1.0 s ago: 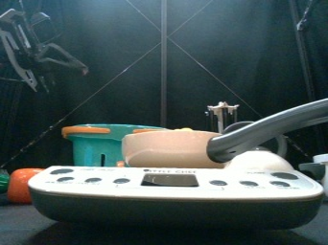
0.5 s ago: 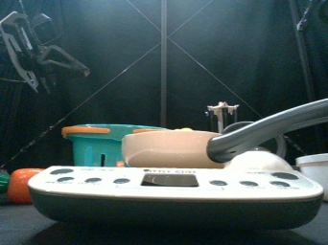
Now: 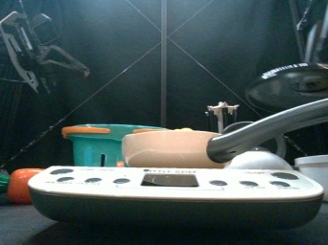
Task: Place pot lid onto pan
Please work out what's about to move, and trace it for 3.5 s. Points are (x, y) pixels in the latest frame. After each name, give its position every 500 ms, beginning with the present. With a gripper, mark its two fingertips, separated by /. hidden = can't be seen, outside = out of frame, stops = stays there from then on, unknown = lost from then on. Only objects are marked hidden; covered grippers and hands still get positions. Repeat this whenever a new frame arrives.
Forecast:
dark glass pot lid: (294, 88) (215, 82) (204, 98) (193, 113) (182, 124) (171, 120) (171, 123) (172, 127)
left gripper: (49, 94)/(88, 74) (49, 94)/(87, 74) (48, 95)/(86, 75) (47, 96)/(86, 76) (47, 96)/(85, 77) stops
right gripper: (304, 70)/(315, 71) (215, 61)/(225, 63) (204, 79)/(215, 81) (193, 98)/(205, 100) (182, 111)/(194, 113) (171, 105)/(183, 107) (171, 109)/(183, 111) (171, 112)/(183, 115)

